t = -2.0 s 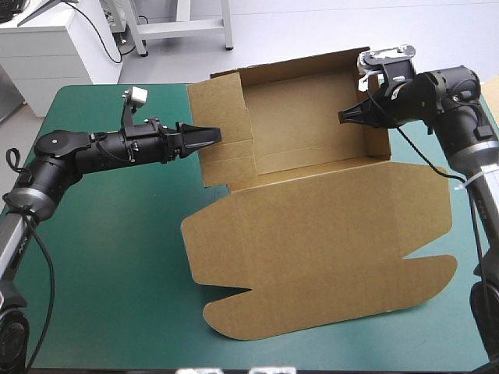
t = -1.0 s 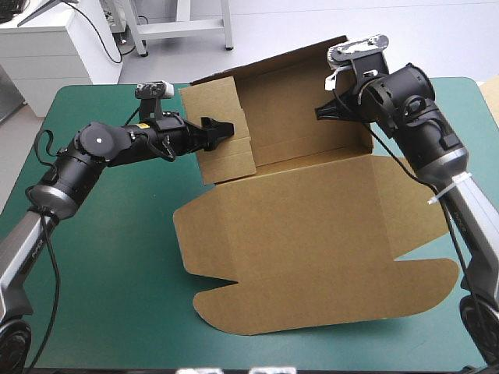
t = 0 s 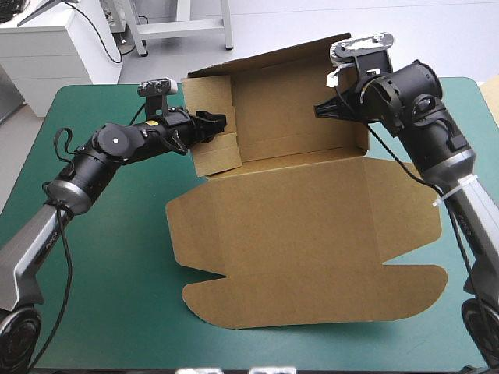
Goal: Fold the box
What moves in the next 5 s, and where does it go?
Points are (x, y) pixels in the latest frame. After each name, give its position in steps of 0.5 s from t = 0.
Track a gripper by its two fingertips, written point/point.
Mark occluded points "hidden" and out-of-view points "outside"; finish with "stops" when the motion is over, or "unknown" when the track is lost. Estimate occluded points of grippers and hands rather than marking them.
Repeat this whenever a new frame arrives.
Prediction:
brown cardboard box: (297, 193) (300, 196) (304, 196) (306, 195) (307, 193) (308, 191) (309, 189) (289, 206) (284, 226) (282, 234) (280, 236)
left gripper: (225, 118)/(225, 125) (228, 121)/(228, 128) (237, 123)/(237, 129) (244, 122)/(244, 128) (240, 119)/(240, 125) (231, 116)/(229, 121) (221, 115)/(216, 119) (211, 124)/(204, 126) (215, 143)/(208, 143) (222, 154)/(215, 153) (214, 152)/(200, 150)
right gripper: (352, 109)/(359, 108) (353, 112)/(360, 111) (357, 113)/(364, 112) (359, 114)/(366, 113) (355, 109)/(362, 108) (351, 102)/(358, 102) (349, 100)/(356, 99) (339, 120)/(346, 120) (336, 142)/(343, 142) (332, 156)/(339, 156) (331, 155)/(344, 154)

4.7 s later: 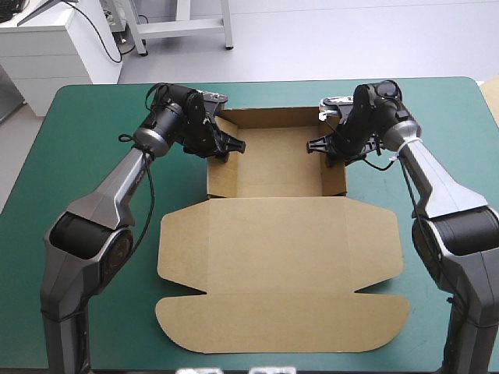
brown cardboard box: (280, 238) (280, 234) (280, 230) (280, 227) (280, 227) (283, 226) (414, 148) (440, 175) (440, 189) stops
left gripper: (225, 158)/(218, 157) (205, 146)/(186, 143) (184, 135)/(154, 129) (159, 149)/(125, 143) (116, 262)/(107, 259) (110, 285)/(105, 284) (111, 286)/(106, 284) (111, 281)/(107, 280) (111, 282)/(106, 281) (114, 286)/(109, 285) (123, 289)/(119, 287)
right gripper: (329, 163)/(336, 162) (332, 148)/(351, 147) (335, 134)/(365, 132) (336, 128)/(370, 126) (327, 155)/(339, 153) (328, 154)/(335, 152) (488, 95)/(495, 95) outside outside outside (430, 115)/(483, 117)

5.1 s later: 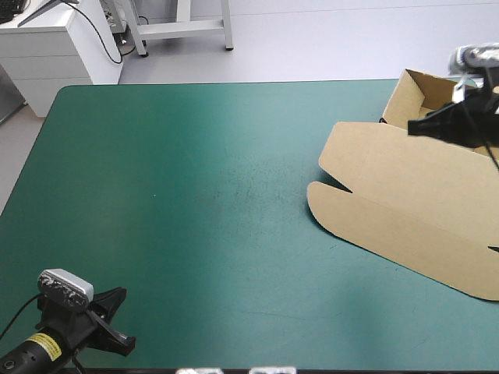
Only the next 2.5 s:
left gripper: (125, 289)/(120, 288) (119, 291)/(114, 288) (114, 295)/(109, 292) stops
right gripper: (430, 115)/(483, 117) (396, 185)/(448, 166) (439, 239)/(444, 237) (438, 272)/(444, 270) (434, 280)/(441, 278) (434, 280)/(441, 278)

